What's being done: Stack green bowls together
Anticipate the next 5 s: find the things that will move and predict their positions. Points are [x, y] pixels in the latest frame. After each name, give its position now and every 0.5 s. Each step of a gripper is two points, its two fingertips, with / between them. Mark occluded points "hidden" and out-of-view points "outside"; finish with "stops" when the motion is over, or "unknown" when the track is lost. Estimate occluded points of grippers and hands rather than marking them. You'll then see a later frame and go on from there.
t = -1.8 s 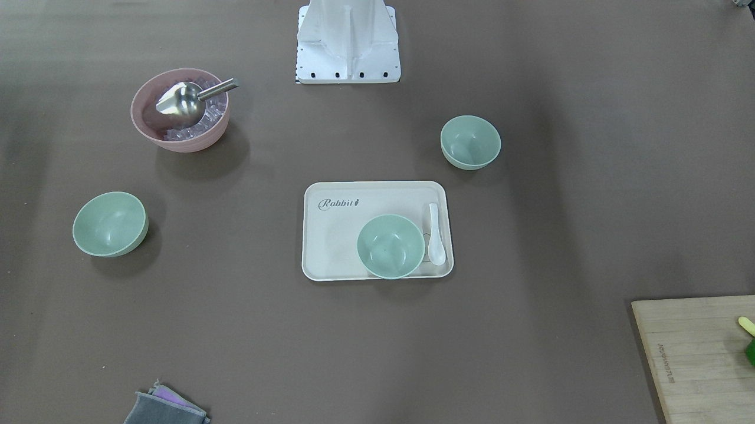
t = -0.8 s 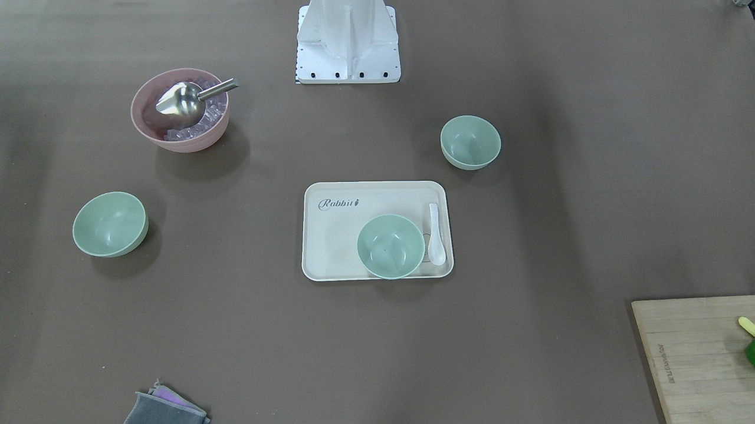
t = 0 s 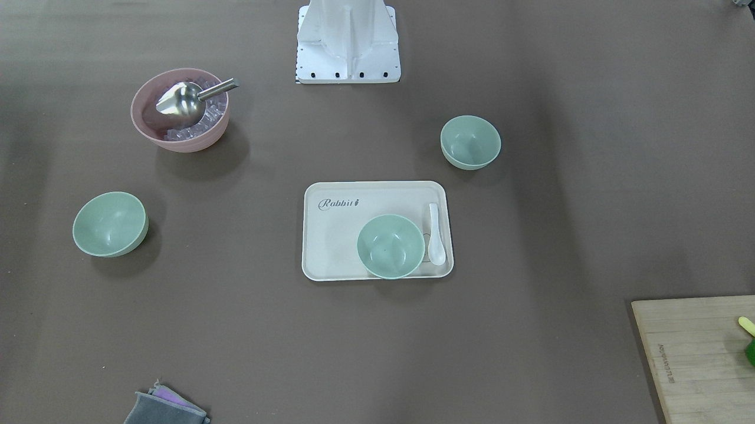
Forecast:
robot's left gripper: outside outside outside outside outside outside/[724, 168] [713, 174]/[673, 176] [645, 165]/[604, 166] [574, 149]/[534, 152] [529, 151]/[491, 153] [515, 151]/[481, 153]
robot's right gripper: outside outside outside outside outside outside outside [20, 220]/outside [62, 224]/[9, 225] [71, 224]/[19, 225] [74, 224]/[22, 225]

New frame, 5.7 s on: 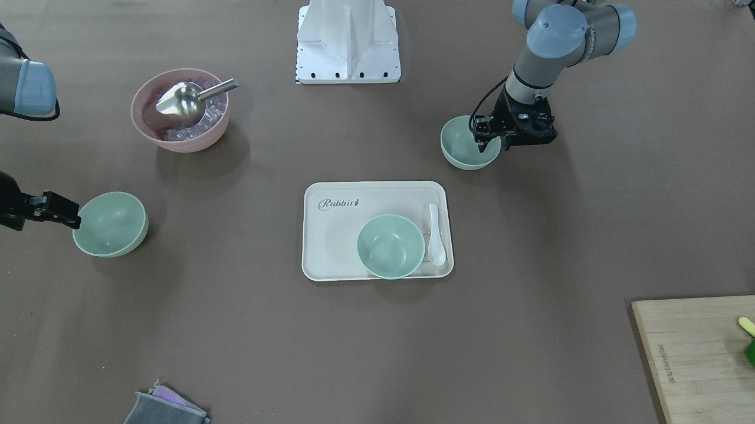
green bowl: [471, 143] [470, 143] [469, 143] [468, 142] [466, 139] [463, 136] [460, 139] [451, 149] [438, 160] [427, 171] [417, 182]
robot's left gripper: [504, 150]/[481, 151] [505, 149]/[485, 150] [500, 148]/[488, 149] [502, 148]/[490, 148] [495, 146]/[493, 146] [490, 135]/[488, 135] [490, 137]/[489, 137] [482, 146]/[481, 146] [472, 157]/[470, 157] [456, 172]/[454, 172] [450, 178]/[448, 178]
robot's right gripper: [78, 224]/[26, 226] [82, 224]/[30, 225] [82, 224]/[30, 226] [84, 224]/[33, 225] [86, 224]/[34, 225] [86, 223]/[35, 225] [87, 224]/[34, 226] [88, 237]/[38, 242] [90, 232]/[43, 238] [94, 228]/[51, 234] [93, 228]/[63, 232]

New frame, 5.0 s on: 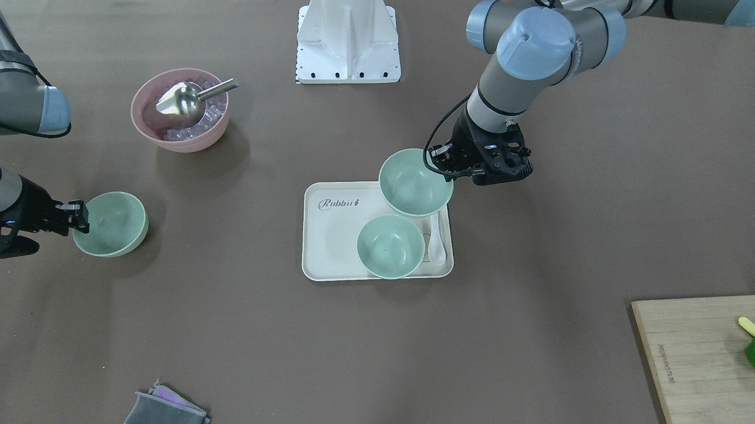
green bowl: [416, 183] [413, 188] [410, 194] [403, 203] [400, 216] [397, 230] [395, 240] [395, 244] stops
robot's left gripper: [450, 178]/[448, 178] [449, 181]/[447, 181] [444, 188]/[442, 188] [437, 196]/[435, 197] [429, 209]/[427, 210] [428, 225]/[427, 225] [429, 233]/[427, 233] [429, 235]/[427, 236] [425, 241]/[423, 242] stops
robot's right gripper: [92, 228]/[63, 232] [82, 229]/[80, 229] [90, 224]/[88, 224] [90, 225]/[88, 225] [91, 228]/[89, 228] stops

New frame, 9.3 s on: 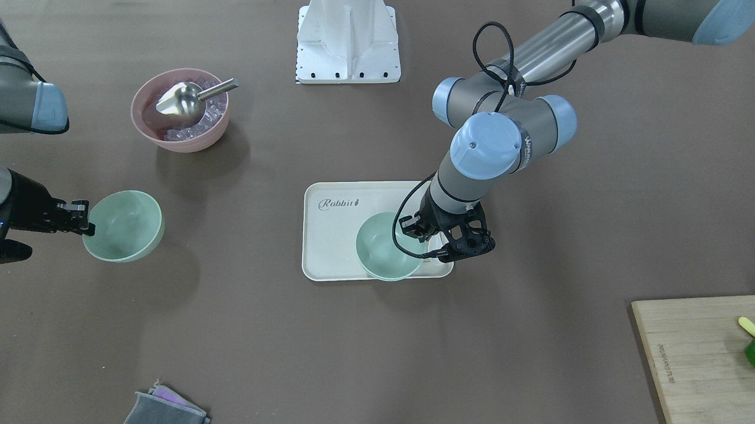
green bowl: [123, 226] [123, 226] [123, 226] [123, 226] [124, 226] [133, 224] [142, 222] [179, 217] [245, 208] [307, 206] [365, 208]
robot's left gripper: [423, 238]/[421, 238] [423, 239]/[421, 239] [422, 239]/[421, 239] [423, 239]/[421, 240] [422, 240]/[421, 240] [434, 237]/[406, 242] [465, 233]/[423, 240] [531, 219]/[489, 224] [600, 202]/[556, 205] [622, 195]/[579, 197] [631, 196]/[587, 198]
robot's right gripper: [94, 232]/[91, 232] [94, 232]/[91, 232] [93, 232]/[91, 232] [93, 232]/[91, 232] [93, 232]/[91, 232] [94, 232]/[92, 232] [103, 228]/[101, 229] [129, 229]/[127, 229] [203, 215]/[200, 216] [275, 199]/[273, 199] [335, 203]/[332, 203]

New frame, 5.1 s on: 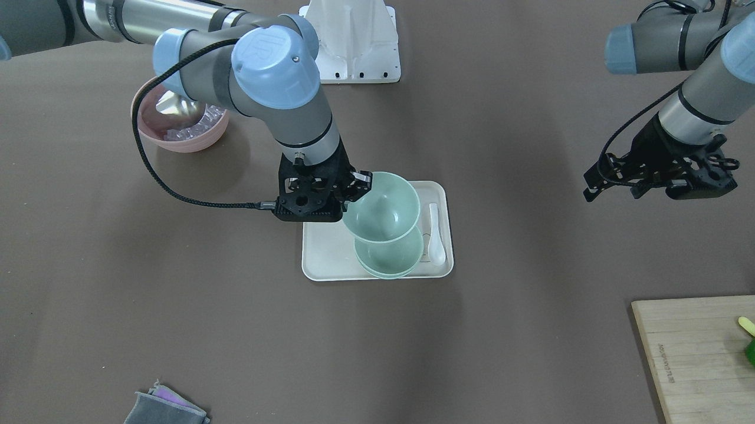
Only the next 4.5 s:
green bowl: [382, 208] [384, 215] [386, 221] [388, 227] [389, 231] [391, 235] [393, 237] stops
robot's right gripper: [343, 207]/[340, 207] [360, 217]/[358, 216] [358, 220]/[356, 220] [354, 226]/[352, 226] [355, 231]/[352, 231] [355, 233]/[353, 233] [358, 236]/[356, 236] stops

